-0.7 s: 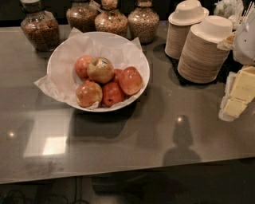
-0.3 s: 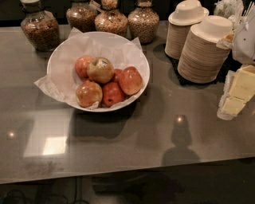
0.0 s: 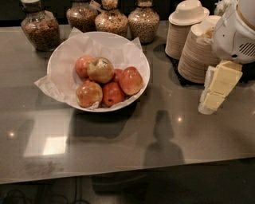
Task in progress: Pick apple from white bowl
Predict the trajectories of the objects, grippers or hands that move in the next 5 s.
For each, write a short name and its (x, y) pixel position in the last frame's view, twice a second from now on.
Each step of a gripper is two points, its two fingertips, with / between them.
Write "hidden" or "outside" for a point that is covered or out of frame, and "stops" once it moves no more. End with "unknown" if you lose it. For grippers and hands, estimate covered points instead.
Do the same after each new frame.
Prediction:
robot gripper: (205, 111)/(198, 41) (181, 105)/(170, 39) (165, 100)/(152, 36) (152, 95)/(140, 33) (139, 90)/(127, 31) (123, 86)/(115, 38) (110, 80)/(104, 46) (104, 80)/(98, 46) (100, 82)/(95, 48) (99, 83)/(94, 53) (99, 82)/(94, 58)

